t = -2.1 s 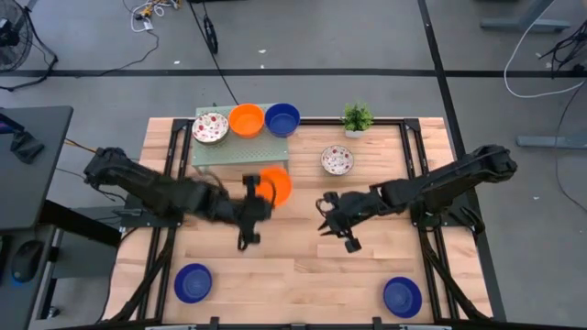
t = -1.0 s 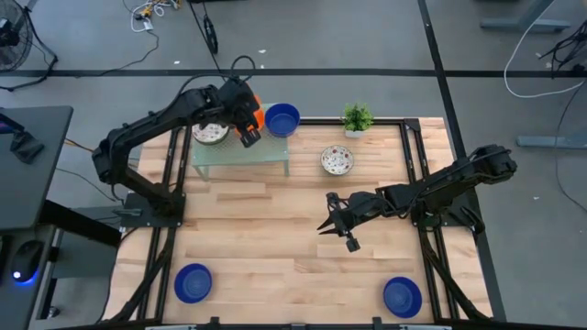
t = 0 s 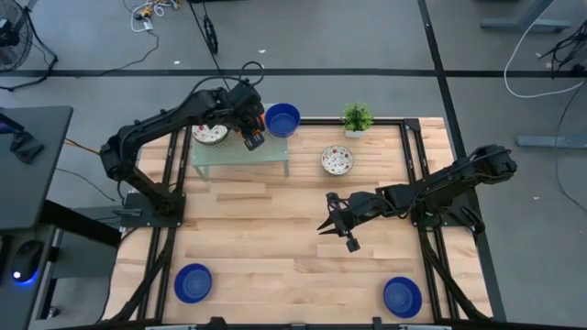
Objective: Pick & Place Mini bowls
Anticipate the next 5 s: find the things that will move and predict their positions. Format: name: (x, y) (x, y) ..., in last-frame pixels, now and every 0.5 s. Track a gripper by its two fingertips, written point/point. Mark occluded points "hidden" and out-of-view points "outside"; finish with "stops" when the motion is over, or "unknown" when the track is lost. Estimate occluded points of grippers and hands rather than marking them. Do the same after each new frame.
blue bowl: (193, 283) (193, 283) (193, 283) (193, 283) (193, 283) (193, 283) (193, 283) (196, 282) (203, 279) (210, 276) (285, 208)
robot's left gripper: (253, 123)/(256, 128) (263, 129)/(264, 134) (280, 203)/(280, 204) (243, 269)/(245, 273) (214, 292)/(226, 296) (205, 294)/(213, 297) (204, 285)/(212, 287) (207, 285)/(215, 287) (210, 285)/(212, 286) (223, 287)/(224, 288) (281, 225)/(281, 226)
robot's right gripper: (319, 234)/(318, 231) (320, 234)/(318, 231) (322, 231)/(321, 227) (317, 230)/(316, 227) (311, 224)/(310, 220) (309, 217)/(308, 213) (311, 219)/(310, 215) (311, 219)/(310, 215) (311, 218)/(310, 215) (311, 218)/(310, 214) (318, 221)/(317, 217)

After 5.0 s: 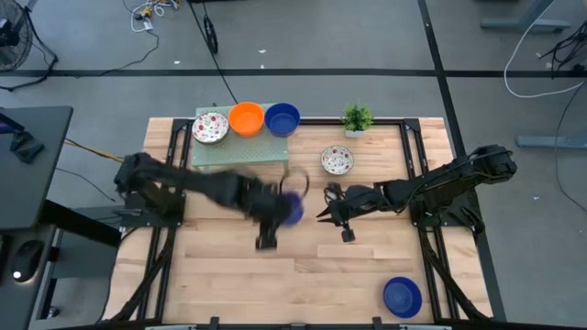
blue bowl: (285, 208) (295, 117) (287, 115) (279, 114) (277, 116) stops
robot's left gripper: (281, 225)/(281, 226) (289, 137)/(289, 137) (276, 127)/(276, 128) (271, 127)/(271, 127) (272, 128)/(272, 130) (275, 122)/(274, 130) (277, 153)/(277, 156) (291, 227)/(291, 228) (275, 238)/(275, 239) (277, 240)/(277, 241) (279, 238)/(280, 248)
robot's right gripper: (318, 221)/(317, 217) (323, 230)/(322, 226) (325, 235)/(324, 232) (325, 235)/(324, 231) (325, 235)/(324, 231) (325, 235)/(324, 231) (325, 235)/(324, 232) (323, 210)/(323, 207) (333, 181)/(334, 175) (335, 179)/(336, 170) (335, 178)/(335, 177)

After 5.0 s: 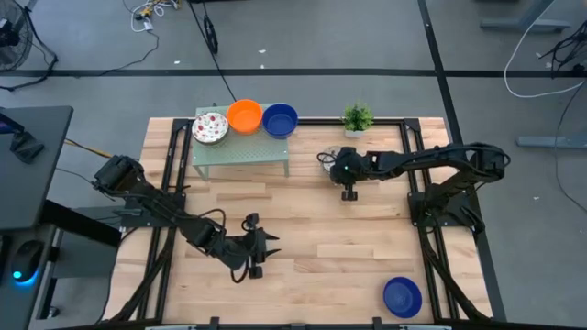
white floral bowl: (337, 160) (318, 228) (312, 241) (311, 242) (300, 240) (268, 210) (243, 173) (217, 136) (208, 122) (208, 124) hidden
robot's left gripper: (279, 238)/(280, 248) (297, 236)/(293, 251) (306, 242)/(301, 257) (301, 254)/(300, 257) (296, 262)/(296, 263) (265, 210)/(265, 211) (223, 131)/(224, 132) (219, 122)/(220, 123) (225, 124)/(225, 125) stops
robot's right gripper: (335, 178)/(335, 177) (331, 240)/(331, 240) (327, 254)/(327, 254) (325, 254)/(325, 254) (324, 260)/(317, 253) (337, 265)/(332, 259) stops

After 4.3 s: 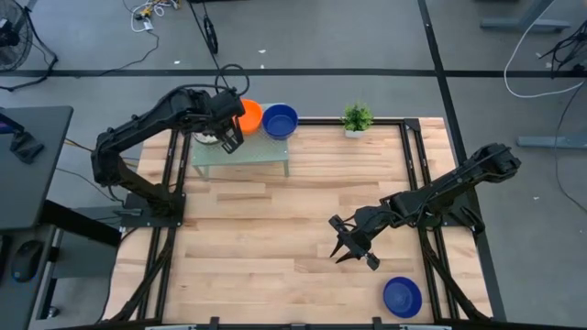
robot's left gripper: (225, 124)/(225, 124) (225, 125)/(225, 125) (219, 133)/(220, 133) (226, 132)/(226, 132) (222, 131)/(223, 131) (223, 134)/(223, 135) (222, 133)/(224, 134) (218, 126)/(223, 132) (215, 127)/(223, 136) (216, 124)/(216, 125) (224, 126)/(224, 126)

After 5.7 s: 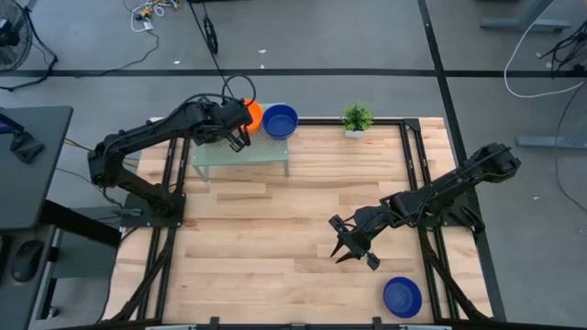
robot's left gripper: (227, 120)/(227, 121) (228, 119)/(228, 120) (215, 122)/(215, 122) (205, 136)/(205, 136) (208, 138)/(209, 138) (209, 142)/(209, 142) (214, 146)/(214, 146) (204, 132)/(204, 132) (209, 131)/(209, 131) stops

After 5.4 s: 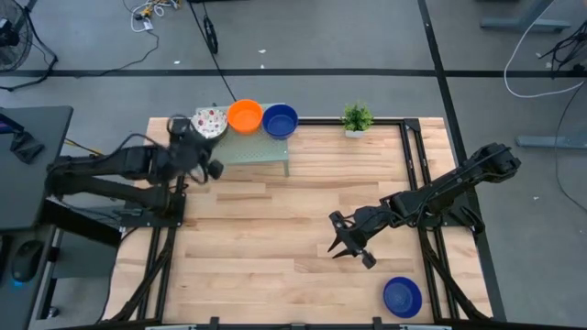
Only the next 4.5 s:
blue bowl: (402, 297) (402, 297) (402, 297) (399, 299) (394, 301) (382, 289) (340, 217) (297, 145) (282, 116) (285, 114)
robot's left gripper: (218, 138)/(218, 139) (248, 190)/(249, 191) (260, 202)/(260, 202) (262, 196)/(262, 197) (263, 198)/(263, 198) (263, 200)/(263, 200) (256, 211)/(256, 211) (252, 218)/(252, 218) stops
robot's right gripper: (333, 258)/(329, 252) (357, 271)/(354, 265) (396, 280)/(392, 267) (391, 287)/(387, 278) (390, 288)/(387, 284) (377, 283)/(377, 282) (320, 218)/(320, 218) (295, 112)/(295, 112) (295, 91)/(295, 91) (298, 101)/(298, 101)

